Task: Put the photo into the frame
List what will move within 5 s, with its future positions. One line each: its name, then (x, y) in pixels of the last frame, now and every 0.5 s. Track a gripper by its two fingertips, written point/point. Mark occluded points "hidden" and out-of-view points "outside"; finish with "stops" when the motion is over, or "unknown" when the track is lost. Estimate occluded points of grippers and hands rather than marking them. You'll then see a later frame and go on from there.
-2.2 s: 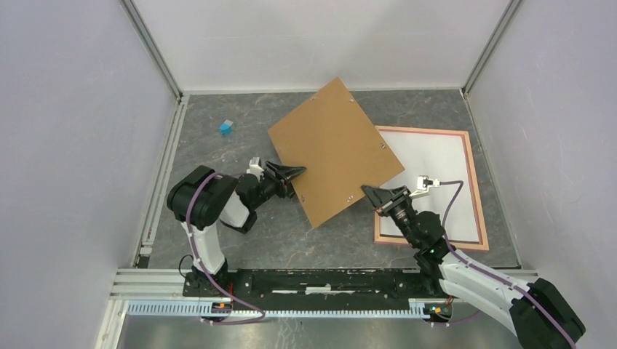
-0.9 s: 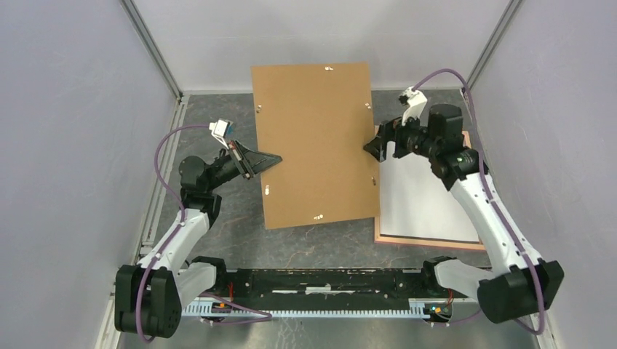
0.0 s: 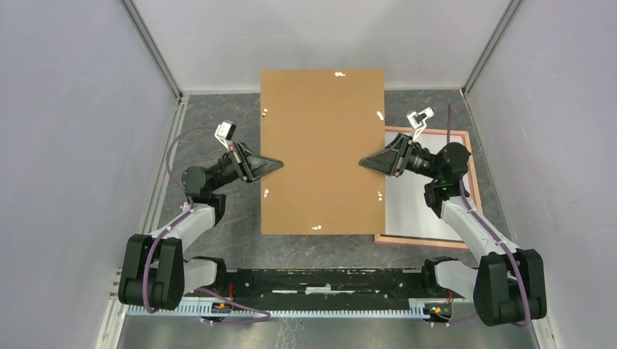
brown backing board: (323, 151) (343, 151) (377, 148) (403, 147) (421, 148) (412, 155) (390, 157) (363, 161) (375, 167) (372, 184) (371, 184)
wooden picture frame: (429, 187) (429, 187) (429, 187) (429, 187) (428, 187) (423, 189) (406, 192) (371, 199) stops
robot's left gripper: (282, 162)/(282, 162) (283, 170)/(286, 163) (276, 185)/(288, 179) (279, 196)/(294, 193) stops
robot's right gripper: (361, 161)/(361, 159) (377, 157)/(377, 157) (426, 133)/(426, 133) (441, 144)/(441, 144) (436, 151)/(436, 151) (427, 150)/(427, 150) (409, 153)/(409, 153) (384, 154)/(384, 154) (397, 168)/(397, 168) (397, 180)/(397, 180) (397, 181)/(397, 181)

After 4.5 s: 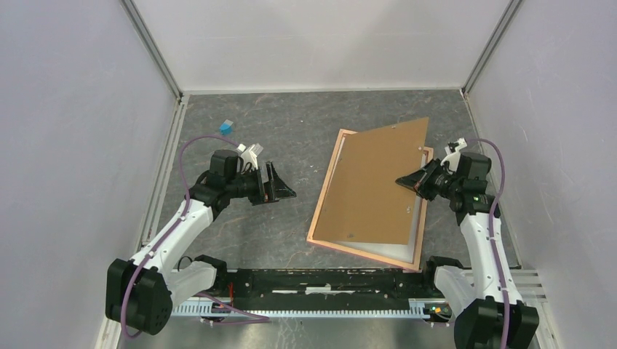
brown backing board: (372, 184) (371, 184) (369, 183) (370, 182) (370, 182) (369, 185) (369, 191) (367, 197) (367, 196) (358, 191) (353, 189)
wooden picture frame: (370, 199) (369, 198) (368, 197) (368, 197) (368, 197) (367, 197) (367, 197) (367, 197) (367, 196) (358, 191) (353, 189)
robot's left gripper: (279, 198)/(295, 194) (280, 199)/(295, 194) (280, 199)/(295, 195) (280, 200)/(295, 195) (280, 200)/(295, 195) (280, 200)/(295, 195) (279, 200)/(295, 194) (279, 201)/(295, 195) (284, 205)/(301, 201) (299, 209)/(316, 208) (299, 203)/(314, 205)
robot's right gripper: (397, 180)/(397, 180) (397, 181)/(397, 181) (396, 180)/(396, 180) (398, 177)/(398, 177) (397, 179)/(397, 179) (394, 179)/(397, 184) (397, 184)/(409, 193) (407, 191)/(427, 198) (410, 189)/(434, 198) (390, 192)/(413, 195) (383, 187)/(405, 188)

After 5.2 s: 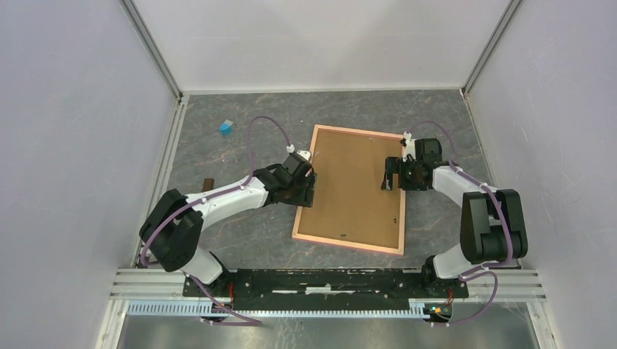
robot's left gripper: (293, 199)/(311, 202) (296, 203)/(307, 206) (298, 203)/(309, 206) (299, 203)/(303, 203) (300, 201)/(303, 201) (294, 209)/(307, 209) (302, 161)/(325, 163) (301, 159)/(318, 161) (304, 156)/(315, 158) (303, 155)/(312, 156) (298, 158)/(315, 159)
robot's right gripper: (383, 187)/(405, 187) (383, 187)/(405, 187) (383, 188)/(405, 188) (382, 189)/(404, 189) (397, 193)/(424, 192) (394, 199)/(420, 198) (396, 189)/(414, 189) (399, 190)/(405, 190) stops

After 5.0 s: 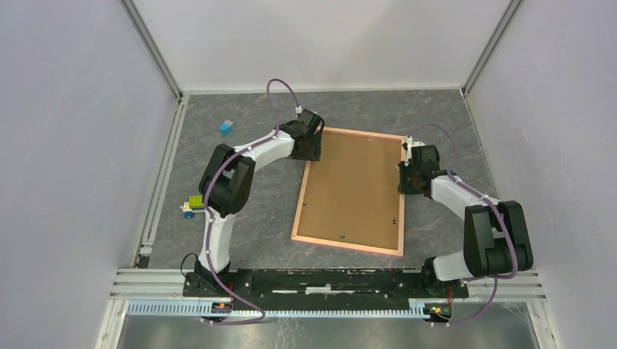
robot's left gripper: (298, 158)/(315, 159) (306, 153)/(316, 154) (308, 153)/(311, 153) (299, 160)/(313, 160) (304, 191)/(320, 189) (344, 230)/(363, 232) (290, 165)/(315, 161) (289, 177)/(310, 176) (284, 178)/(305, 177) (289, 178)/(302, 177) (290, 178)/(294, 178)
robot's right gripper: (399, 189)/(403, 189) (399, 189)/(403, 189) (399, 189)/(403, 189) (394, 188)/(404, 187) (380, 173)/(398, 173) (332, 137)/(352, 132) (388, 148)/(415, 145) (415, 175)/(433, 178) (414, 175)/(423, 177) stops

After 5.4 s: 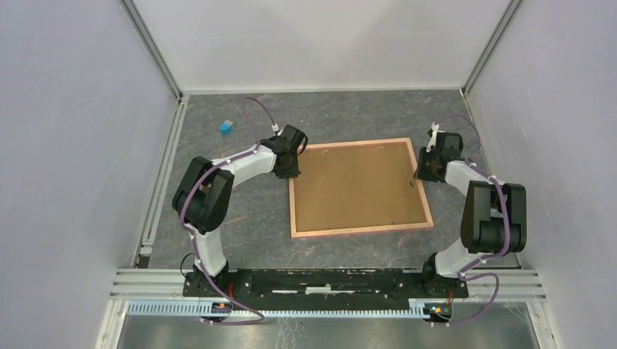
robot's left gripper: (289, 176)/(293, 176) (284, 184)/(297, 183) (295, 206)/(312, 204) (336, 221)/(357, 222) (297, 161)/(323, 161) (298, 171)/(319, 171) (299, 176)/(316, 177) (300, 179)/(309, 179) (301, 178)/(306, 178) (295, 184)/(314, 186) (307, 217)/(328, 220)
robot's right gripper: (415, 175)/(420, 176) (408, 173)/(423, 175) (392, 158)/(411, 160) (342, 119)/(364, 116) (387, 144)/(415, 145) (400, 178)/(421, 184) (403, 187)/(412, 189) (404, 187)/(408, 188) (405, 187)/(408, 188) (401, 185)/(409, 186) (402, 175)/(406, 175)

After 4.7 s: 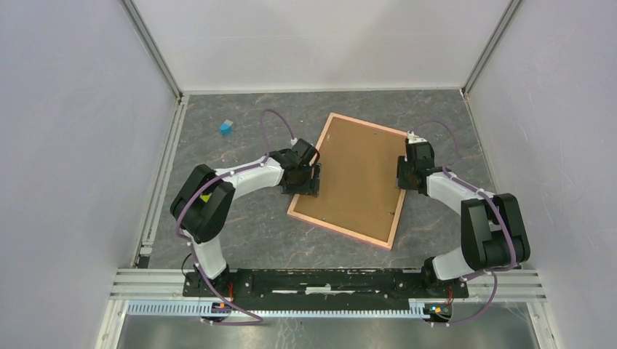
robot's left gripper: (298, 195)/(317, 196) (308, 218)/(332, 221) (301, 151)/(324, 147) (304, 156)/(321, 154) (303, 153)/(315, 151) (300, 154)/(313, 152) (302, 155)/(307, 154) (301, 156)/(305, 155) (293, 181)/(315, 176) (327, 218)/(350, 217) (336, 182)/(359, 186)
robot's right gripper: (398, 183)/(407, 183) (401, 173)/(404, 172) (400, 172)/(403, 171) (400, 172)/(403, 171) (398, 171)/(402, 171) (398, 171)/(402, 171) (398, 171)/(401, 171) (398, 171)/(401, 171) (385, 171)/(401, 170) (374, 150)/(391, 149) (354, 144)/(374, 139)

